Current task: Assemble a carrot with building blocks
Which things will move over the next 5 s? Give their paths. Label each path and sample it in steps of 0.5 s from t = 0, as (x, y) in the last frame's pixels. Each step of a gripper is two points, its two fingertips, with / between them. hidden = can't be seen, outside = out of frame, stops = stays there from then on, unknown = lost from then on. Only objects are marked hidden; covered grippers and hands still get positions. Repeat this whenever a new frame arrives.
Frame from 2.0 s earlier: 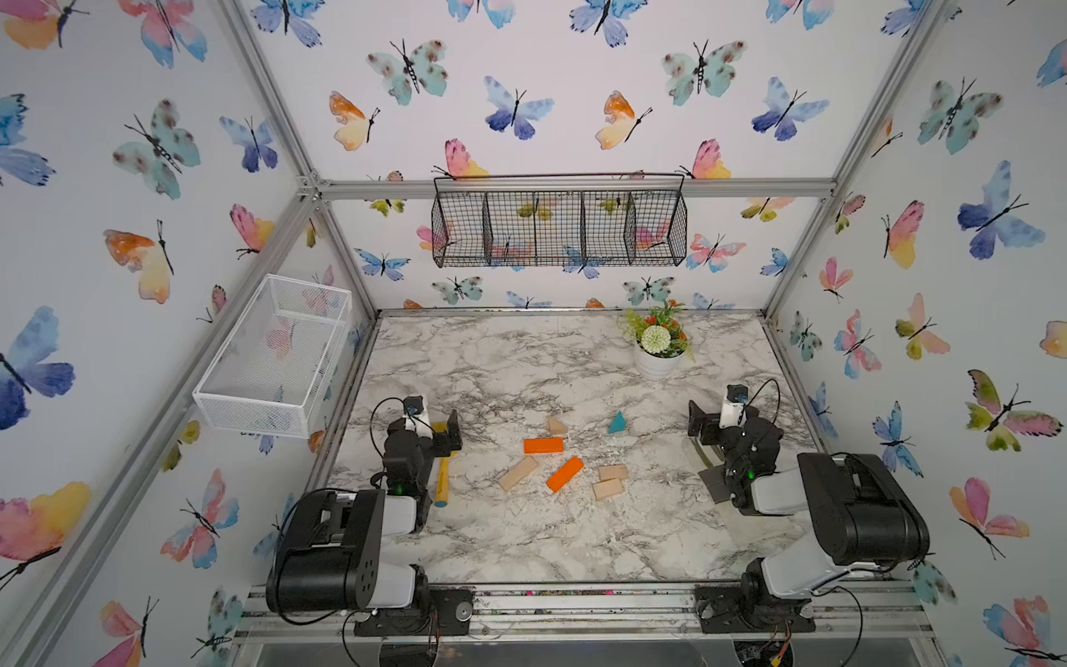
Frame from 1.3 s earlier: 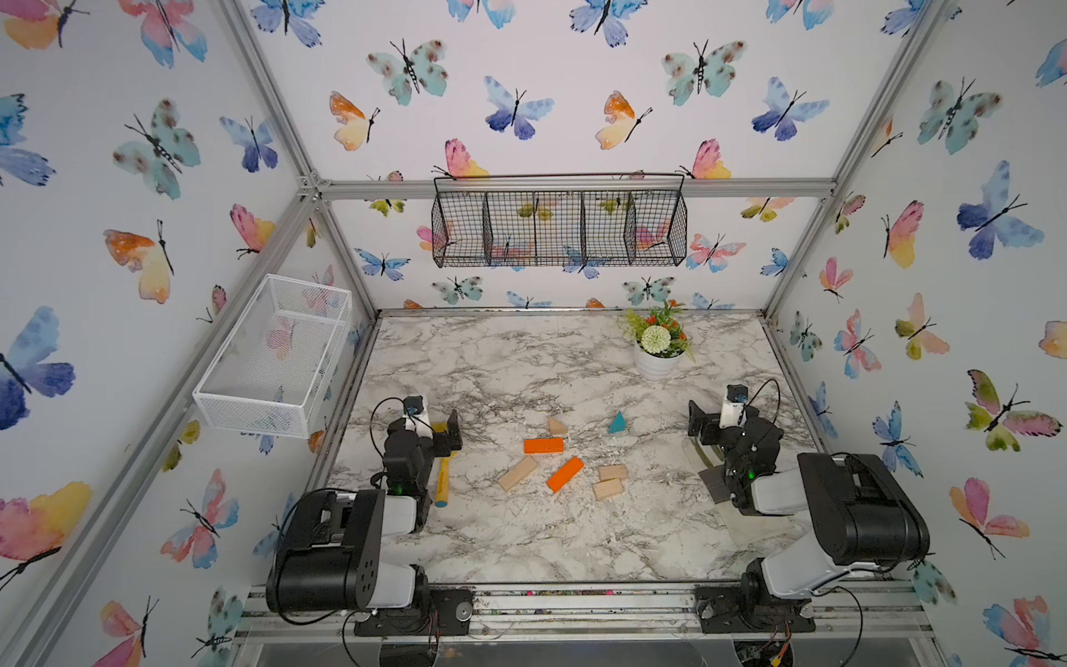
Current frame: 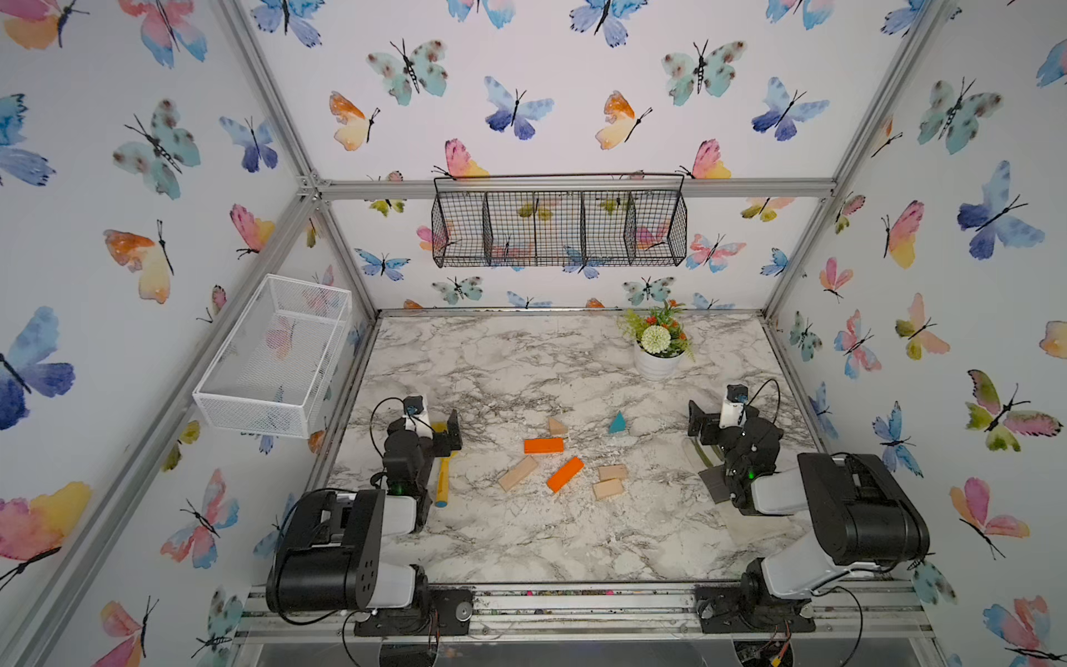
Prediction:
left gripper: (423, 410)/(455, 409) (423, 410)/(455, 409) (423, 410)/(455, 409) (423, 410)/(455, 409) (423, 410)/(455, 409) (423, 410)/(455, 409) (423, 410)/(455, 409) (423, 410)/(455, 409) (424, 407)/(457, 405) (427, 399)/(460, 397) (505, 399)/(538, 407)
right gripper: (690, 400)/(722, 400) (690, 400)/(722, 400) (690, 400)/(722, 400) (690, 400)/(722, 400) (690, 400)/(722, 400) (690, 400)/(722, 400) (690, 400)/(722, 400) (690, 400)/(722, 400) (692, 398)/(724, 398) (695, 392)/(728, 392) (603, 432)/(632, 419)

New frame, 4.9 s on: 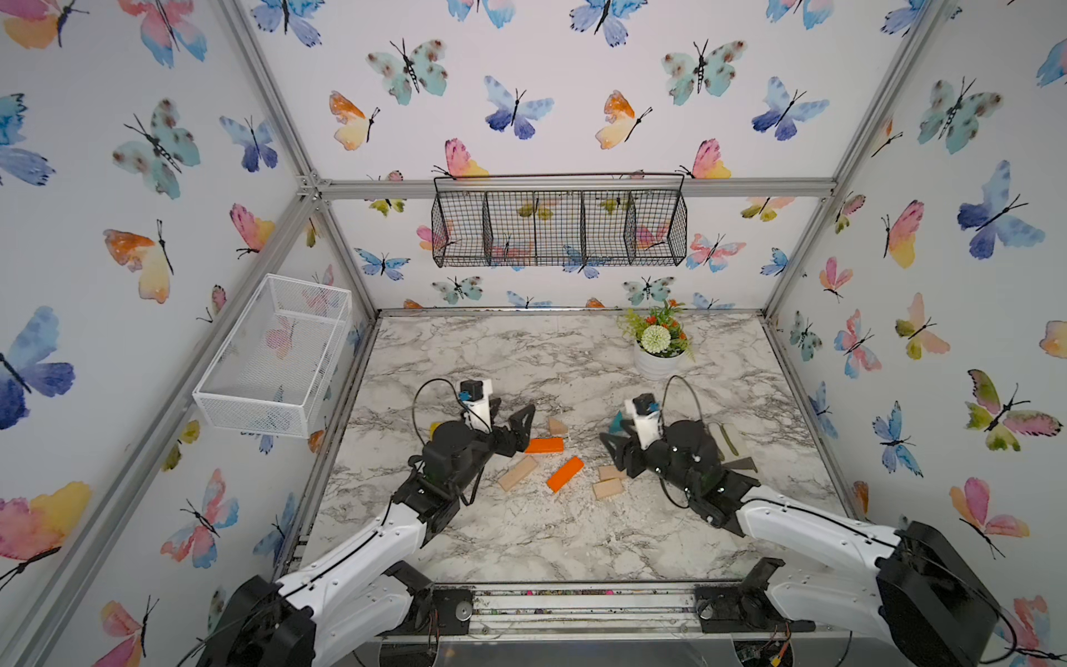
teal triangular block: (617, 424) (617, 424) (617, 424) (614, 422) (603, 422) (602, 420) (601, 420) (598, 421) (594, 423) (590, 424) (585, 425)
left gripper: (499, 397)/(533, 405) (533, 405)/(555, 414) (552, 412)/(567, 422) (552, 414)/(563, 424) (554, 417)/(565, 427) (555, 414)/(567, 424) (556, 414)/(567, 424) (557, 414)/(567, 424) (556, 416)/(566, 426) stops
right gripper: (600, 435)/(632, 422) (612, 420)/(632, 410) (607, 427)/(620, 415) (607, 429)/(619, 417) (602, 427)/(614, 415) (598, 422)/(610, 410) (597, 418)/(609, 405) (594, 416)/(605, 403) (587, 420)/(598, 406) (583, 424)/(594, 411) (579, 425)/(590, 412)

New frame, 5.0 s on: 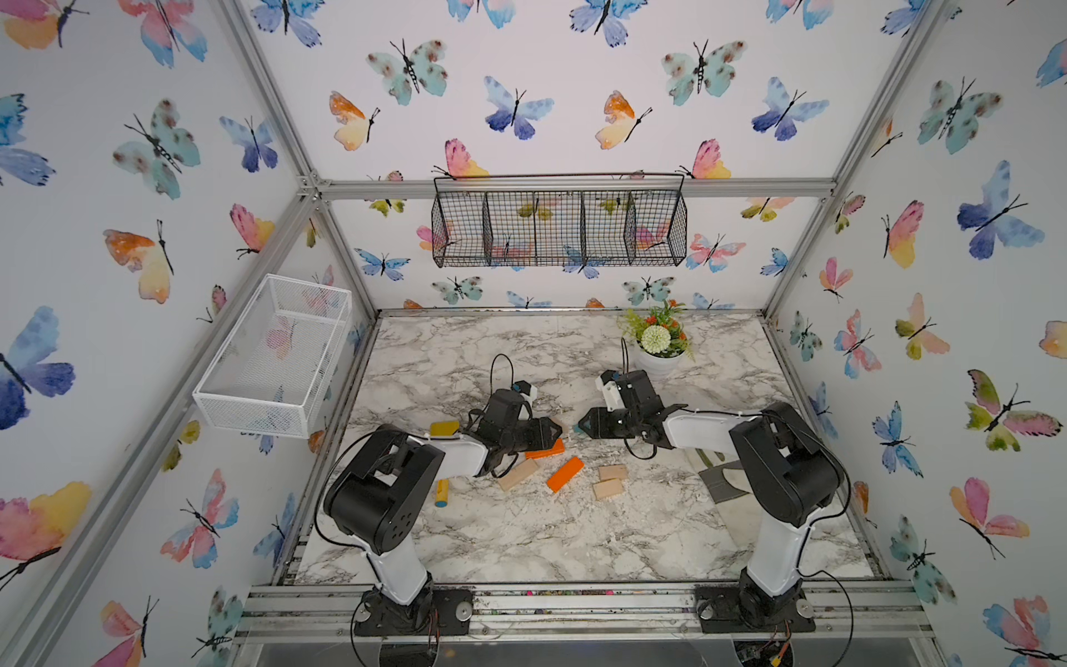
orange rectangular block: (545, 449) (545, 449) (545, 449) (545, 449) (549, 449) (562, 447) (568, 442) (570, 440) (570, 440) hidden hidden
left gripper: (550, 420)/(562, 430) (534, 434)/(546, 444) (526, 441)/(538, 451) (528, 442)/(539, 452) (534, 441)/(545, 451) (550, 437)/(562, 447) (554, 432)/(563, 442) (560, 430)/(570, 440) (533, 442)/(544, 450) (514, 458)/(525, 465) (502, 477)/(512, 485)
right gripper: (579, 425)/(590, 412) (564, 447)/(575, 434) (555, 454)/(564, 441) (554, 451)/(563, 437) (557, 452)/(567, 438) (574, 449)/(582, 437) (574, 445)/(584, 434) (568, 444)/(579, 432) (555, 458)/(567, 446) (542, 465)/(553, 454) (528, 469)/(539, 457)

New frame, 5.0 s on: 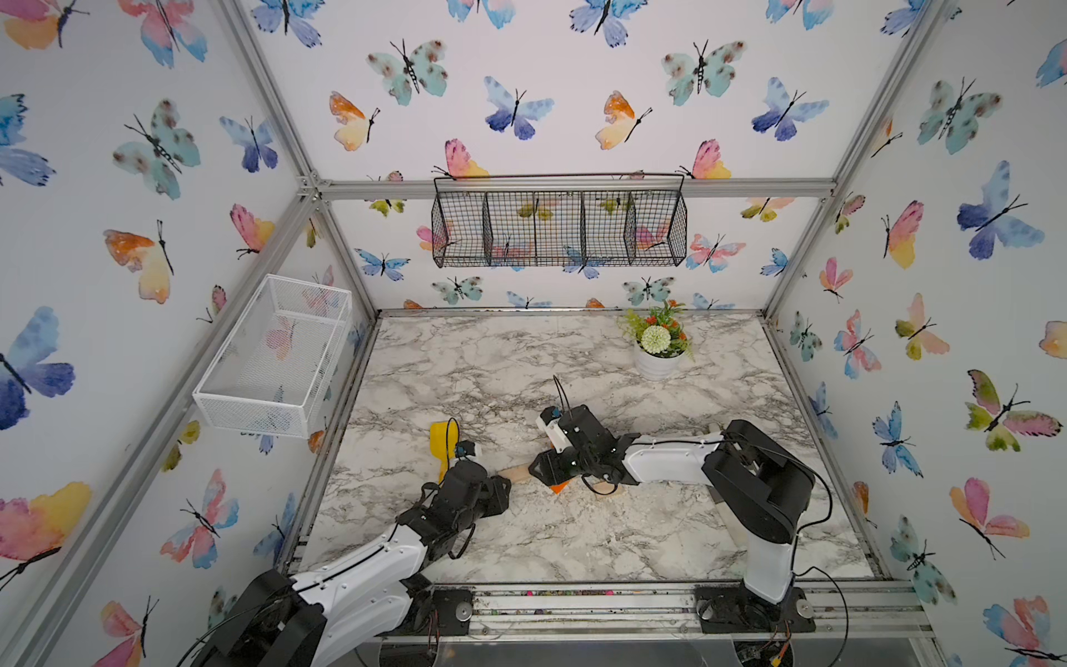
long wooden block: (518, 474) (518, 474) (524, 471) (544, 469) (563, 460) (569, 456) stops
left gripper: (502, 477)/(512, 485) (503, 474)/(513, 482) (509, 471)/(519, 479) (528, 464)/(540, 474) (545, 454)/(555, 464) (551, 450)/(561, 460) (552, 447)/(562, 457) (552, 446)/(562, 456) (550, 444)/(560, 454) (550, 482)/(561, 492) (556, 487)/(566, 497)
right gripper: (528, 469)/(539, 457) (528, 469)/(539, 456) (534, 467)/(544, 455) (555, 465)/(565, 454) (571, 460)/(581, 448) (577, 457)/(586, 446) (577, 455)/(585, 444) (575, 455)/(583, 444) (576, 455)/(585, 444) (584, 472)/(594, 459) (581, 477)/(591, 464)

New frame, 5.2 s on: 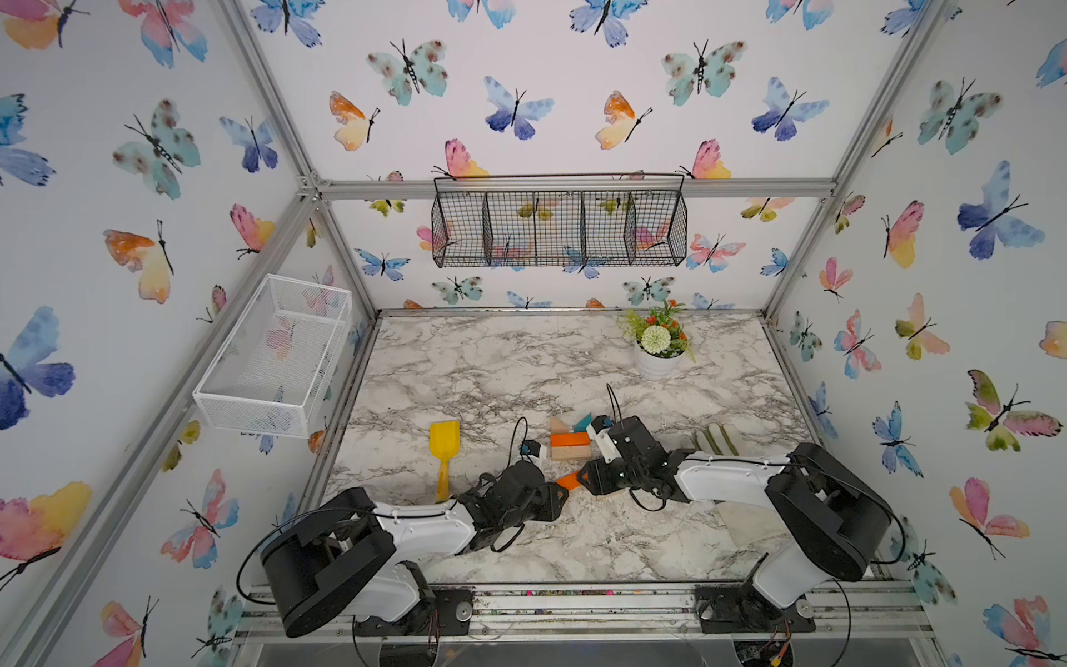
left gripper: (558, 484)/(568, 494) (560, 483)/(570, 493) (560, 478)/(570, 488) (557, 467)/(567, 477) (554, 463)/(564, 473) (555, 461)/(565, 471) (555, 458)/(565, 466) (539, 462)/(549, 469) stops
right gripper: (579, 477)/(589, 464) (580, 477)/(589, 464) (580, 477)/(589, 464) (580, 477)/(590, 464) (577, 474)/(587, 461) (576, 472)/(585, 459) (582, 471)/(592, 457) (597, 470)/(603, 457) (602, 468)/(605, 457) stops

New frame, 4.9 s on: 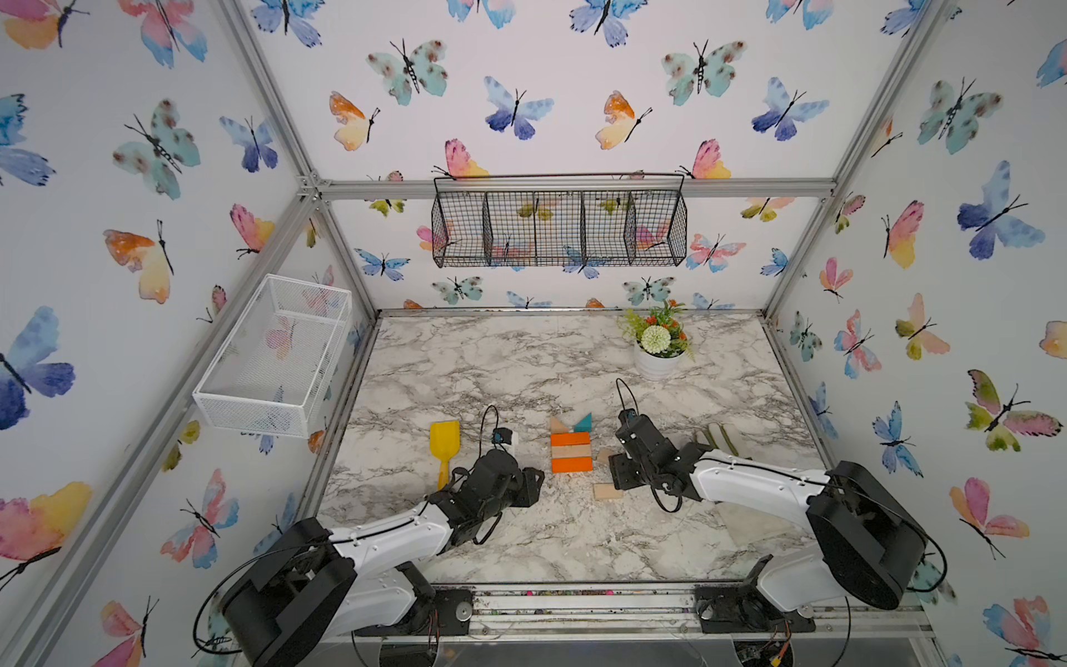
short wooden block: (609, 490) (609, 490) (609, 490) (609, 490) (609, 490) (609, 490) hidden hidden (587, 499) (579, 497) (574, 493)
right gripper: (610, 469)/(612, 455) (602, 459)/(607, 448) (596, 455)/(603, 445) (601, 457)/(607, 447) (609, 463)/(616, 451) (593, 474)/(604, 463) (568, 497)/(580, 485) (567, 504)/(577, 492) (579, 502)/(589, 489) (574, 522)/(582, 510) (568, 509)/(575, 498)

